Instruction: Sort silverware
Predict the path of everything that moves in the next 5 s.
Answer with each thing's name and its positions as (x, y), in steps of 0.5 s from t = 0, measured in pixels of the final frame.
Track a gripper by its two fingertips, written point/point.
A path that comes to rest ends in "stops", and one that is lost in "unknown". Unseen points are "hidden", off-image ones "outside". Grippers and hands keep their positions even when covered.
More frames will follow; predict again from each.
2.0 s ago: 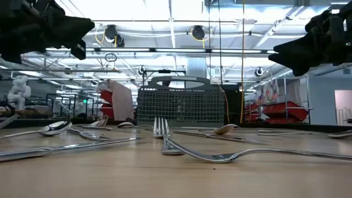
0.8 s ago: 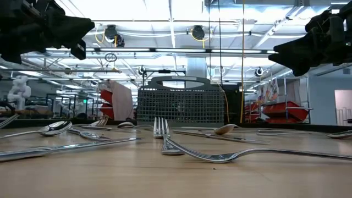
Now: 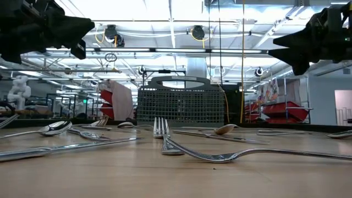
robot's left gripper: (94, 24)/(91, 21) (97, 26)/(94, 23) (95, 20)/(93, 16) outside (96, 7)/(95, 3) (107, 53)/(108, 52) (91, 87)/(96, 86) (85, 105)/(87, 107) (88, 108)/(84, 111) (88, 115)/(84, 117) (90, 121)/(84, 124)
robot's right gripper: (273, 41)/(269, 52) (273, 36)/(269, 49) (272, 32)/(269, 47) (273, 29)/(270, 45) (272, 31)/(270, 46) (270, 37)/(269, 51) (268, 49)/(268, 62) stops

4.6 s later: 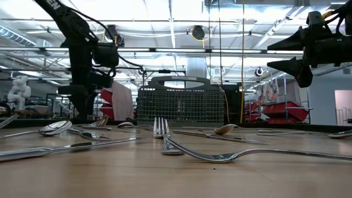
silver fork: (85, 123) (86, 123) (86, 123) (95, 106) (129, 60) (138, 50) (139, 62) (142, 72) (144, 86) (146, 100) (146, 102)
robot's left gripper: (90, 115)/(85, 117) (87, 124)/(81, 127) (85, 129)/(84, 129) (98, 104)/(98, 104) (137, 38)/(137, 38) (145, 56)/(145, 56) (140, 57)/(140, 57) (144, 69)/(144, 69) (144, 78)/(145, 78) (143, 77)/(147, 76) (148, 37)/(152, 33)
robot's right gripper: (268, 49)/(267, 64) (268, 49)/(267, 64) (267, 49)/(267, 64) (267, 53)/(268, 68) (267, 53)/(268, 67) (267, 53)/(268, 68) (267, 53)/(268, 68) (267, 53)/(268, 68) (267, 53)/(268, 68) (267, 51)/(268, 66) (267, 56)/(267, 71)

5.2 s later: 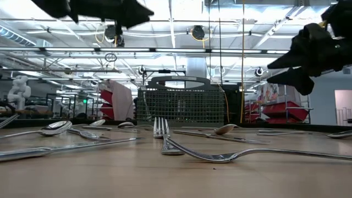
silver fork: (310, 134) (310, 134) (310, 134) (310, 131) (286, 91) (245, 62) (227, 71) (222, 81) (219, 92) (214, 102) (212, 103)
robot's left gripper: (150, 15)/(153, 9) (142, 10)/(144, 2) (133, 8)/outside (132, 14)/(133, 5) (132, 14)/(132, 6) (130, 20)/(131, 13) stops
robot's right gripper: (268, 68)/(267, 80) (299, 97)/(293, 101) (313, 131)/(305, 128) (325, 145)/(325, 145) (287, 92)/(287, 92) (248, 54)/(248, 54) (231, 68)/(231, 68) (226, 76)/(226, 76) (227, 81)/(225, 80) (231, 83)/(224, 80) (228, 63)/(226, 63)

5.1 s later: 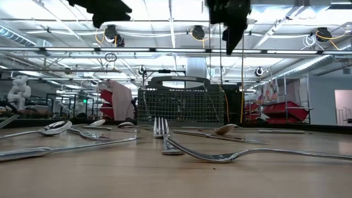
silver fork: (167, 137) (167, 137) (167, 137) (167, 137) (167, 137) (167, 137) (170, 138) (171, 107) (158, 69) (141, 64) (139, 73)
robot's left gripper: (131, 16)/(132, 8) (132, 9)/outside (134, 5)/outside (141, 32)/(124, 28) (170, 78)/(152, 79) (176, 126)/(156, 132) (163, 151)/(160, 151) (170, 105)/(170, 105) (153, 63)/(153, 63) (136, 56)/(136, 56) (134, 65)/(134, 65)
robot's right gripper: (230, 46)/(228, 52) (223, 66)/(221, 74) (238, 75)/(236, 91) (318, 84)/(300, 100) outside outside outside outside (339, 71)/(320, 86) (332, 71)/(316, 86) (331, 72)/(317, 87)

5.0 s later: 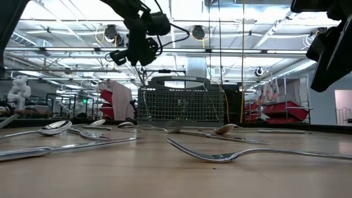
silver fork: (139, 73) (143, 82) (143, 86) (145, 101) (146, 105) stops
silver fork: (2, 125) (2, 125) (2, 125) (2, 125) (2, 125) (2, 125) (2, 125) (2, 125) (3, 126) (17, 111) (70, 75)
robot's left gripper: (134, 65)/(134, 65) (140, 73)/(140, 73) (143, 74)/(138, 76) (144, 32)/(142, 36) (109, 44)/(110, 41) (74, 56)/(74, 46) (14, 74)/(11, 65) outside (12, 136)/(7, 130) (35, 92)/(35, 92) (120, 48)/(120, 47)
robot's right gripper: (331, 72)/(317, 87) (334, 73)/(316, 87) (334, 71)/(316, 86) (316, 70)/(304, 83) (287, 75)/(283, 85) (285, 75)/(282, 86) (284, 74)/(281, 85) (287, 72)/(282, 84) (291, 68)/(286, 83) (286, 71)/(282, 85) (286, 71)/(282, 85)

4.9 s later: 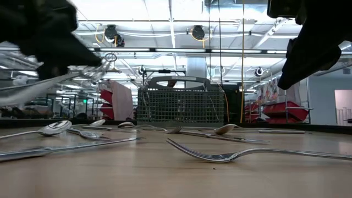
silver fork: (52, 83) (144, 47) (137, 55) (141, 73) (145, 92) (147, 101) (147, 101) (147, 101) (147, 101) hidden hidden
silver fork: (158, 128) (158, 128) (158, 128) (158, 128) (158, 128) (158, 128) (158, 128) (158, 128) (158, 128) (158, 128) (161, 93)
robot's left gripper: (104, 58)/(104, 58) (137, 22)/(137, 22) (134, 31)/(134, 31) (144, 58)/(144, 58) (144, 54)/(146, 54) (153, 26)/(155, 25) (161, 53)/(159, 52) (165, 87)/(161, 86) (162, 115)/(157, 115) (161, 135)/(156, 135) (160, 128)/(160, 128)
robot's right gripper: (286, 71)/(282, 85) (273, 70)/(273, 82) (249, 74)/(254, 84) (245, 74)/(252, 85) (242, 77)/(251, 88) (240, 85)/(250, 92) (234, 117)/(246, 123) (234, 117)/(246, 125) (232, 115)/(244, 124) (228, 112)/(241, 122) (228, 112)/(241, 122)

